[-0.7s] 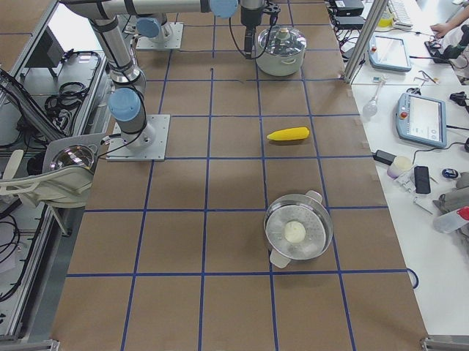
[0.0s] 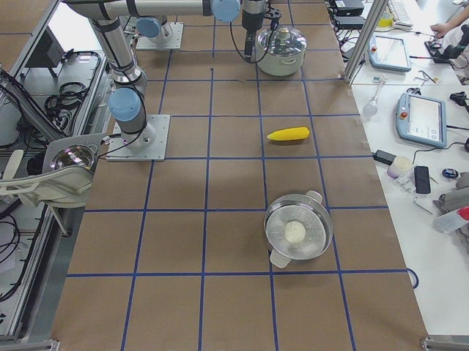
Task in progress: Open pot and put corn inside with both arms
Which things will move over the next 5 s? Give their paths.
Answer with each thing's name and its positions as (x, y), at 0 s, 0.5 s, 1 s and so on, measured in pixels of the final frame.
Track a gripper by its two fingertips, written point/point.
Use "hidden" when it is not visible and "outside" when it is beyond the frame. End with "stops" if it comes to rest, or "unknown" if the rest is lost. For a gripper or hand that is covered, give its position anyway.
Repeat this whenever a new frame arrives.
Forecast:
right gripper: (248, 62)/(248, 56) (248, 61)/(248, 56) (248, 61)/(248, 55) (248, 60)/(248, 54) (248, 60)/(248, 55) (250, 62)/(250, 56) (253, 68)/(253, 62) (264, 87)/(264, 80) (281, 114)/(281, 106) (292, 132)/(291, 124) (293, 135)/(292, 128)

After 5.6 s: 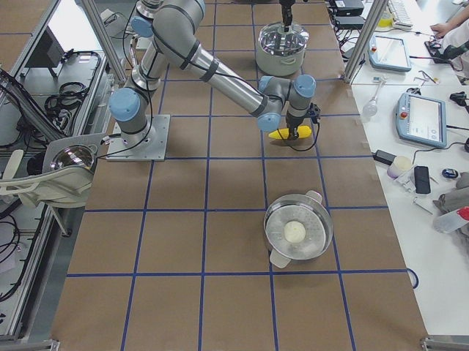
yellow corn cob: (290, 133) (294, 108) (293, 89) (288, 72) (284, 56) (282, 50) stops
glass pot lid: (284, 37) (281, 19) (276, 15) (267, 20) (259, 24) (255, 26) stops
right gripper: (294, 139)/(293, 132) (295, 115)/(295, 109) (294, 94)/(293, 87) (289, 73)/(289, 67) (285, 53)/(285, 48) (286, 43)/(285, 37) (288, 43)/(287, 37) (271, 53)/(271, 47) (255, 63)/(255, 57) (245, 68)/(245, 61) (244, 63)/(244, 57)
left gripper: (287, 31)/(286, 28) (284, 14)/(283, 10) (278, 10)/(277, 6) (269, 14)/(269, 11) (260, 19)/(260, 15) (256, 21)/(256, 17) (256, 22)/(256, 18) outside outside outside outside

